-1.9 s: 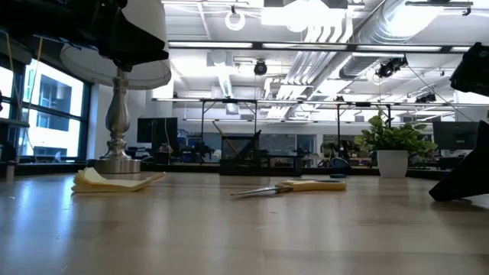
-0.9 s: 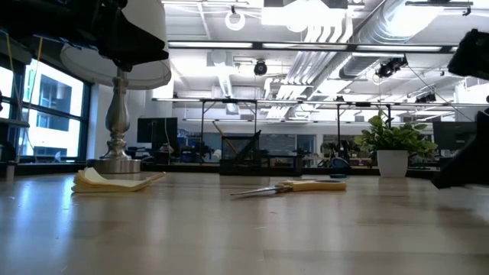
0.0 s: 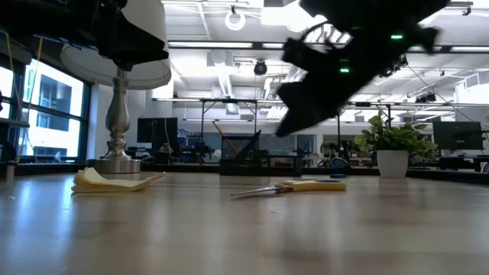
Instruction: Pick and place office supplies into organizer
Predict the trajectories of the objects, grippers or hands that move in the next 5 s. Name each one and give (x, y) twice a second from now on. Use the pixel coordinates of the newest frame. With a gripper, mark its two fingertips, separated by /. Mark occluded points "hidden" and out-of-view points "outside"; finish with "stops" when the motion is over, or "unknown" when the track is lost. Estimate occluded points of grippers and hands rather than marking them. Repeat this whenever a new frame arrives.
robot's left gripper: (168, 55)/(164, 47) (168, 55)/(164, 47) (168, 55)/(164, 47) (168, 55)/(164, 47) (167, 56)/(163, 48) (167, 56)/(163, 48) (167, 56)/(163, 48) (166, 64)/(163, 56) (155, 91)/(158, 83) (149, 126)/(159, 118) (145, 144)/(159, 138)
robot's right gripper: (277, 135)/(280, 133) (240, 122)/(242, 122) (246, 124)/(248, 124) (228, 136)/(230, 136) (228, 136)/(230, 136) (231, 138)/(233, 138) (232, 139)/(237, 139) (237, 122)/(242, 123) (256, 117)/(260, 116) (255, 106)/(260, 104) (252, 101)/(257, 98)

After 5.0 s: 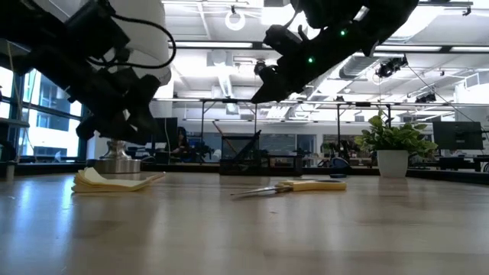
orange pencil: (144, 180) (144, 180) (144, 180) (149, 177) (148, 176) (147, 176) (147, 176) (146, 176) (146, 176) (150, 172) (192, 177)
robot's left gripper: (146, 143)/(160, 137) (151, 158)/(167, 155) (151, 175)/(168, 174) (154, 176)/(158, 176) (155, 177)/(158, 177) (155, 178)/(158, 178) (154, 179)/(158, 179) (151, 181)/(153, 181) (152, 181)/(152, 181) (157, 175)/(158, 175) (174, 131)/(174, 131)
robot's right gripper: (252, 101)/(257, 98) (251, 98)/(255, 95) (251, 103)/(256, 99) (252, 104)/(256, 100) (254, 106)/(257, 103) (254, 106)/(258, 103) (254, 106)/(258, 102) (254, 106)/(258, 102) (254, 107)/(258, 103) (258, 102)/(263, 98) (251, 81)/(253, 82)

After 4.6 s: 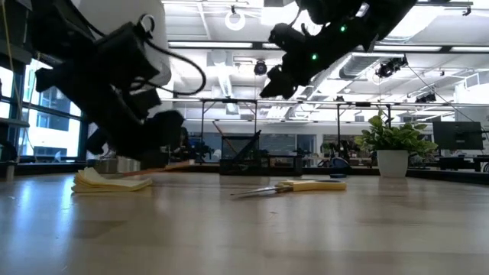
orange pencil: (151, 170) (207, 179) (246, 183) (254, 184) (249, 183) (245, 177) (246, 164) (250, 172) (254, 180) stops
robot's left gripper: (163, 165)/(163, 165) (175, 119)/(176, 119) (179, 119)/(179, 119) (181, 120)/(181, 120) (181, 119)/(181, 119) (181, 119)/(181, 119) (194, 102)/(194, 102) (208, 77)/(208, 77) (217, 109)/(213, 110) (223, 103)/(223, 105) (228, 99)/(228, 99)
robot's right gripper: (260, 95)/(264, 91) (252, 86)/(254, 88) (284, 125)/(280, 125) (287, 176)/(281, 175) (290, 187)/(284, 185) (285, 185)/(284, 184) (281, 158)/(281, 158) (293, 154)/(293, 154) (312, 173)/(312, 173) (319, 164)/(316, 163) (315, 183)/(312, 182)

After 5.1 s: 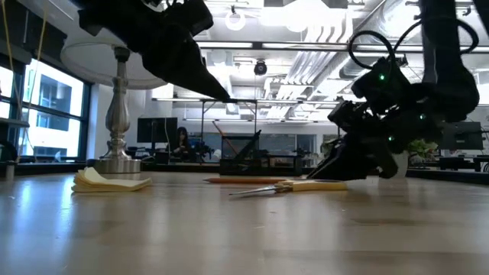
orange pencil: (255, 181) (255, 181) (255, 181) (258, 159) (244, 115) (227, 98) stops
robot's left gripper: (227, 99)/(227, 99) (227, 99)/(228, 99) (227, 100)/(227, 100) (221, 100)/(220, 109) (217, 106)/(213, 116) (219, 108)/(214, 116) (216, 107)/(215, 115) (215, 111)/(215, 111) stops
robot's right gripper: (310, 183)/(307, 182) (309, 197)/(307, 196) (307, 192)/(307, 192) (301, 153)/(301, 153) (281, 102)/(281, 102) (262, 85)/(262, 85) (261, 81)/(261, 81) (262, 82)/(262, 82) (263, 83)/(263, 83) (264, 83)/(264, 84) (267, 86)/(266, 87)

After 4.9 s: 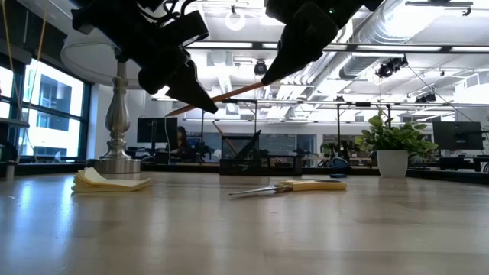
orange pencil: (225, 95) (226, 95) (221, 78) (215, 60) (215, 60) (212, 55) (210, 55) (209, 55) (210, 59) (213, 71) (223, 102)
robot's left gripper: (215, 112)/(215, 112) (217, 111)/(217, 111) (219, 75)/(219, 75) (218, 77)/(218, 77) (218, 77)/(218, 77) (220, 67)/(220, 67) (220, 64)/(220, 64) (220, 65)/(220, 65) (221, 67)/(220, 64) (218, 71)/(216, 60) (185, 58)/(185, 49)
robot's right gripper: (265, 84)/(264, 84) (270, 55)/(265, 60) (272, 0)/(268, 9) outside/(236, 7) outside/(234, 1) outside/(232, 3) outside/(227, 1) (228, 2)/(227, 3) (226, 8)/(226, 8) (224, 24)/(224, 25) (221, 65)/(221, 65)

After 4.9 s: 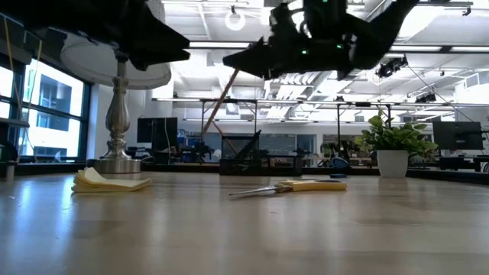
orange pencil: (221, 100) (233, 111) (244, 122) (253, 134) (254, 139) stops
robot's left gripper: (190, 57)/(190, 47) (178, 72)/(177, 66) (179, 78)/(177, 73) (178, 78)/(176, 74) (177, 79)/(175, 75) (177, 85)/(176, 80) (183, 87)/(182, 82) (183, 88)/(182, 83) (181, 86)/(178, 82) stops
robot's right gripper: (223, 61)/(223, 61) (229, 58)/(229, 58) (247, 93)/(247, 93) (246, 108)/(247, 108) (244, 93)/(247, 96) (228, 56)/(228, 59) (245, 71)/(245, 73) (254, 72)/(255, 74) (259, 83)/(258, 85) (263, 89)/(262, 91) (263, 89)/(262, 91)

